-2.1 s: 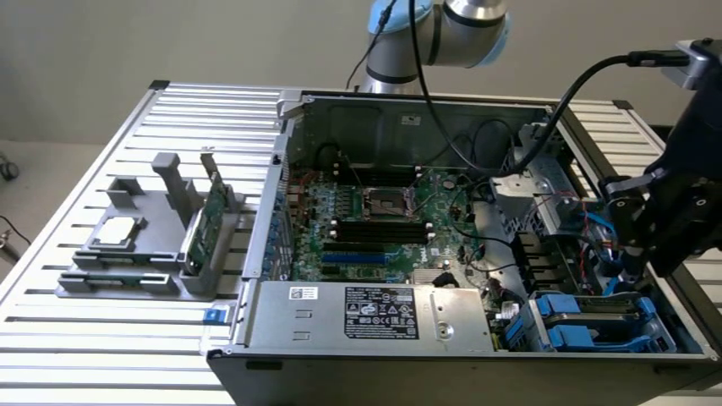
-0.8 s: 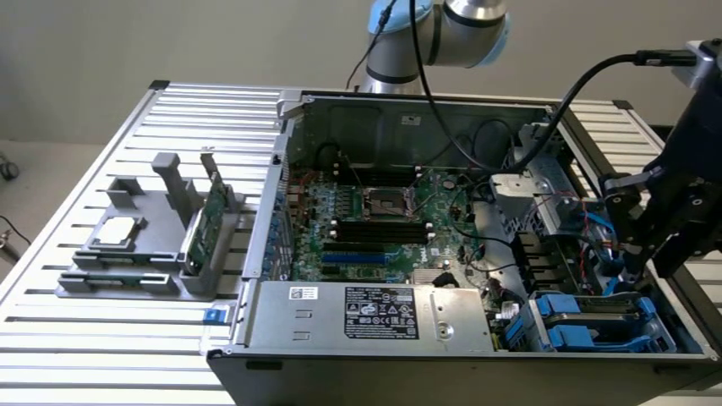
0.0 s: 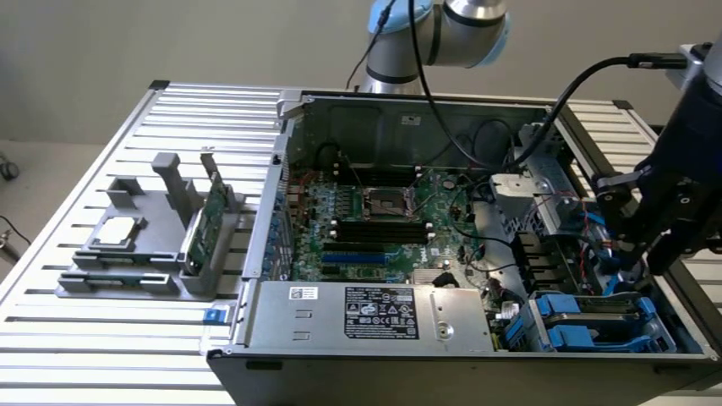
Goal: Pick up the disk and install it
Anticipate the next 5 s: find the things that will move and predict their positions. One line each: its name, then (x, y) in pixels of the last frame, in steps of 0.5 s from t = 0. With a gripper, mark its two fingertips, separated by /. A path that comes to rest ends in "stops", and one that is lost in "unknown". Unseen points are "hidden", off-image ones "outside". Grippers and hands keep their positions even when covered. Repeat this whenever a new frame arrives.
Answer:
gripper: (647, 272)/(622, 268) (643, 269)/(618, 265) (641, 269)/(614, 264) (653, 268)/(600, 259) (659, 269)/(597, 257) (657, 269)/(595, 257) (660, 277)/(597, 264) (665, 285)/(601, 271) (669, 293)/(604, 277) (662, 303)/(619, 292) (653, 308)/(633, 302)

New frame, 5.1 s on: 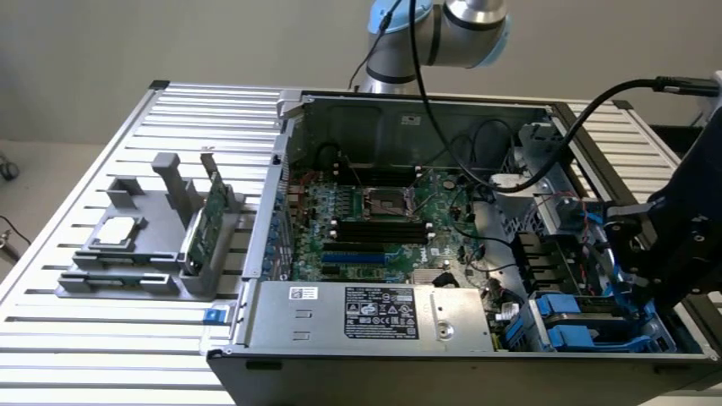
gripper: (652, 307)/(634, 303) (652, 308)/(634, 303) (652, 310)/(634, 303) (651, 311)/(634, 304) (651, 313)/(633, 304) (650, 313)/(633, 304) (648, 311)/(631, 302) (646, 306)/(629, 296) (642, 299)/(626, 289) (638, 293)/(623, 283) (636, 290)/(622, 279)

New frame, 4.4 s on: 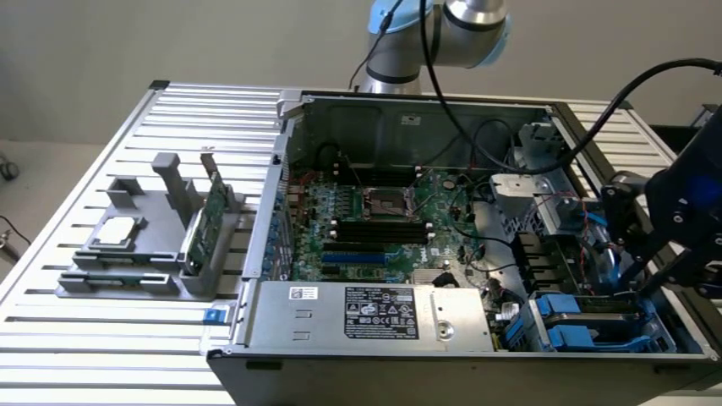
gripper: (639, 294)/(624, 284) (636, 290)/(622, 279) (636, 293)/(622, 281) (636, 292)/(623, 281) (650, 291)/(637, 280) (651, 292)/(638, 280) (650, 294)/(637, 282) (647, 300)/(635, 287) (646, 307)/(634, 294) (644, 309)/(630, 294) (643, 311)/(625, 291)

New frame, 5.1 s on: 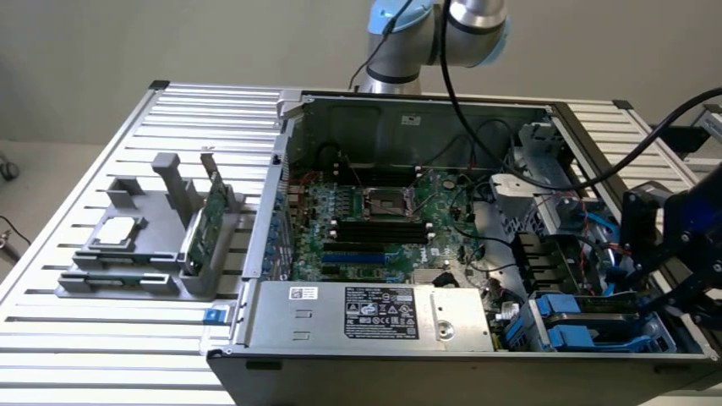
gripper: (642, 311)/(624, 290) (639, 311)/(622, 290) (635, 310)/(619, 289) (633, 310)/(617, 290) (630, 309)/(615, 289) (629, 308)/(614, 287) (628, 306)/(614, 286) (622, 299)/(617, 293) (620, 296)/(615, 290) (616, 295)/(612, 288) (607, 295)/(603, 288)

